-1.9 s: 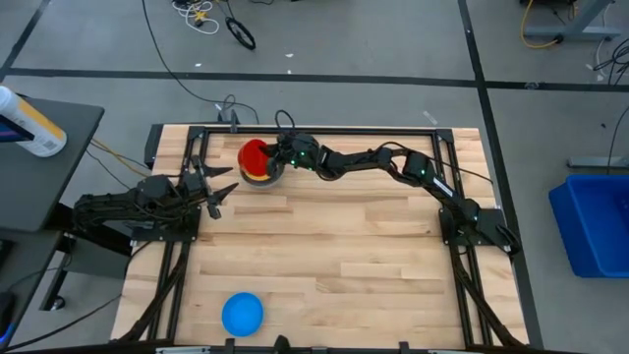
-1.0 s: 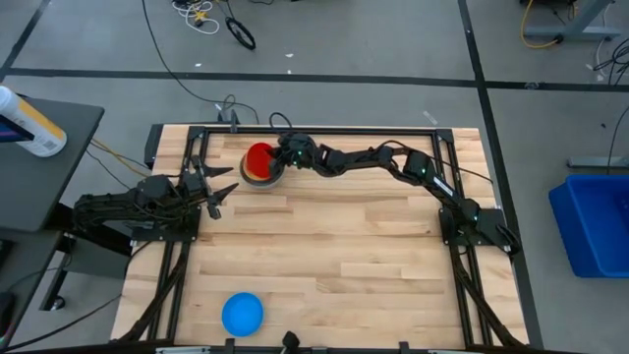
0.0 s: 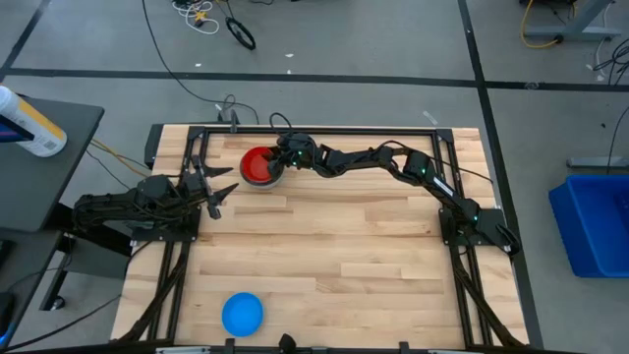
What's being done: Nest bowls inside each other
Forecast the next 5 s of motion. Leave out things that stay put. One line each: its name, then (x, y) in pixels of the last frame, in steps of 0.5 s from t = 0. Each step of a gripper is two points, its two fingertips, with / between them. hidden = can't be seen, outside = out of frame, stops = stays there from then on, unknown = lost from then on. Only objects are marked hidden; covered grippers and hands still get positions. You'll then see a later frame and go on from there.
robot's left gripper: (233, 169)/(239, 183) (233, 169)/(239, 184) (234, 170)/(239, 185) (243, 202)/(242, 216) (250, 237)/(245, 250) (248, 265)/(245, 282) (243, 268)/(241, 286) (247, 293)/(244, 309) (248, 293)/(246, 310) (248, 288)/(247, 305) (247, 282)/(246, 299)
robot's right gripper: (263, 155)/(269, 149) (260, 146)/(267, 140) (260, 154)/(261, 154) (302, 189)/(302, 189) (336, 221)/(338, 219) (342, 242)/(348, 229) (373, 244)/(379, 231) (372, 247)/(377, 235) stops

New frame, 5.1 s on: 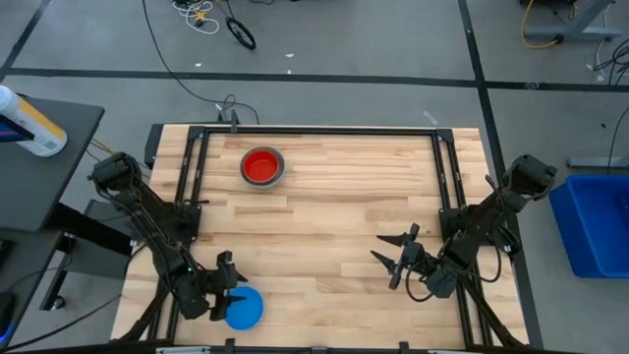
blue bowl: (243, 308) (243, 308) (243, 308) (245, 304) (251, 294) (249, 269) (246, 268) (244, 266) (251, 242) (260, 216) (266, 188)
robot's left gripper: (247, 281)/(246, 297) (246, 279)/(246, 295) (246, 280)/(246, 296) (247, 284)/(246, 290) (255, 273)/(255, 273) (248, 249)/(248, 249) (238, 255)/(238, 255) (248, 250)/(248, 250) (256, 222)/(256, 222) (261, 197)/(261, 197) (267, 169)/(267, 169)

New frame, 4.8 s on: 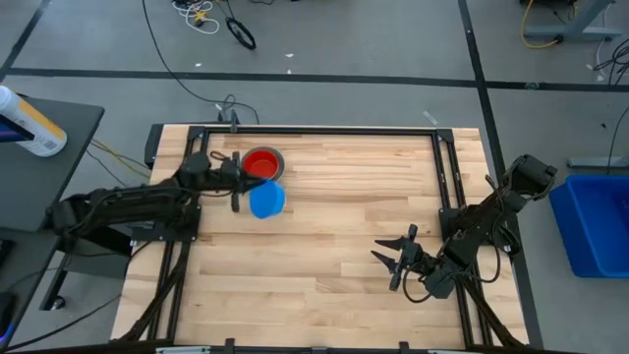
blue bowl: (267, 199) (263, 171) (258, 163) (257, 159) (256, 158) (255, 160) (257, 161) (258, 161) (257, 161) (260, 164) (261, 165)
robot's left gripper: (265, 181)/(265, 181) (260, 156)/(260, 156) (250, 146)/(250, 146) (252, 143)/(252, 143) (250, 143)/(250, 143) (250, 147)/(250, 147) (250, 149)/(250, 149) (250, 148)/(250, 148) (249, 150)/(249, 150) (253, 151)/(253, 151) (256, 152)/(256, 153)

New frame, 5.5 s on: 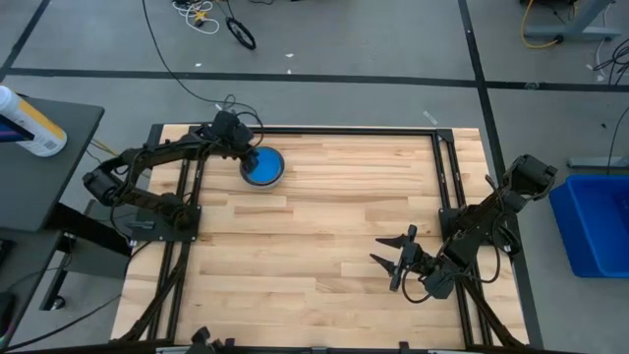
robot's left gripper: (254, 150)/(258, 156) (259, 137)/(265, 148) (252, 151)/(252, 165) (229, 192)/(220, 207) (229, 212)/(219, 226) (243, 211)/(235, 226) (248, 203)/(246, 218) stops
robot's right gripper: (370, 254)/(376, 239) (370, 254)/(376, 239) (371, 253)/(376, 239) (370, 252)/(375, 240) (377, 273)/(378, 261) (399, 279)/(399, 266) (404, 273)/(405, 261) (402, 265)/(402, 257) (394, 240)/(395, 235) (377, 234)/(377, 228) (377, 220)/(377, 214)

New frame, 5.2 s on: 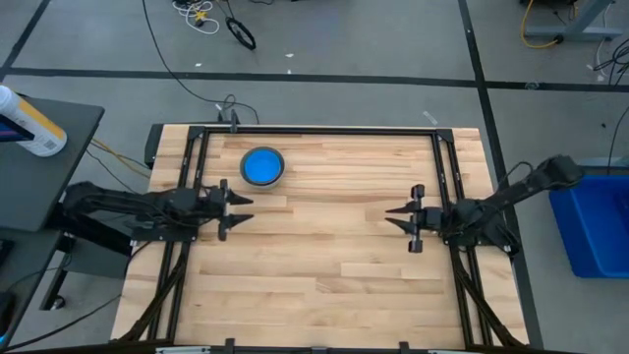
robot's right gripper: (384, 219)/(384, 212) (407, 221)/(406, 214) (405, 232)/(404, 225) (405, 231)/(405, 223) (399, 207)/(400, 200) (395, 217)/(395, 210) (395, 214)/(395, 207) (396, 218)/(396, 210) (395, 214)/(395, 206) (390, 220)/(390, 212) (391, 223)/(390, 216)

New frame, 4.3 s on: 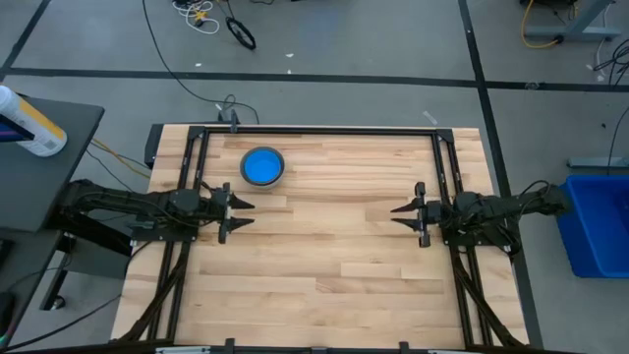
robot's right gripper: (391, 219)/(391, 211) (391, 221)/(390, 214) (392, 223)/(391, 215) (393, 228)/(391, 219) (394, 231)/(392, 223) (394, 231)/(392, 223) (394, 231)/(392, 223) (393, 222)/(392, 214) (391, 201)/(392, 193) (391, 219)/(390, 210) (390, 215)/(390, 206)

